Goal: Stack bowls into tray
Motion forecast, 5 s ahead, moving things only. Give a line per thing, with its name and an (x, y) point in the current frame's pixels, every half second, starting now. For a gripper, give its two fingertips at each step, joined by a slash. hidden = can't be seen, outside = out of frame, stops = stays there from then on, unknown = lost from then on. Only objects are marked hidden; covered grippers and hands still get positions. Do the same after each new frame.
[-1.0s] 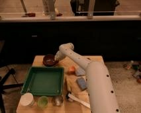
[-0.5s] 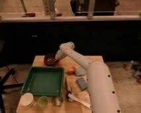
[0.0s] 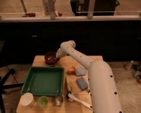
dark red glossy bowl: (52, 58) (52, 57) (52, 56) (52, 55) (50, 53) (46, 54) (43, 57) (42, 60) (43, 62) stops
reddish bowl with pale rim: (52, 60) (52, 59) (52, 59) (52, 58) (51, 57) (48, 58) (45, 61) (43, 65) (44, 67) stops
robot's right gripper: (58, 58)/(57, 58) (58, 57)/(57, 57) (58, 56)/(57, 56) (58, 55)/(57, 55) (57, 53)/(56, 53) (53, 53)/(53, 53) (50, 55)/(49, 56) (48, 59)/(48, 59) (49, 61)/(49, 61) stops

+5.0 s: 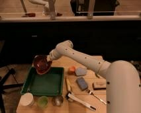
dark red glossy bowl: (42, 63) (39, 68) (40, 71) (42, 74) (43, 76) (44, 76) (44, 76) (44, 76) (44, 76) (46, 79) (48, 79)
reddish bowl with pale rim: (43, 67) (41, 73) (42, 76) (43, 79) (44, 81) (44, 81) (44, 81) (45, 81) (45, 81) (47, 81) (49, 80)
robot's right gripper: (49, 61)/(48, 61) (46, 65)/(46, 66) (46, 70)/(46, 70) (48, 73)/(47, 73) (50, 73)/(49, 74) (50, 74)/(49, 74) (50, 74)/(49, 74) (51, 73)/(47, 74) (55, 72)/(44, 75) stops

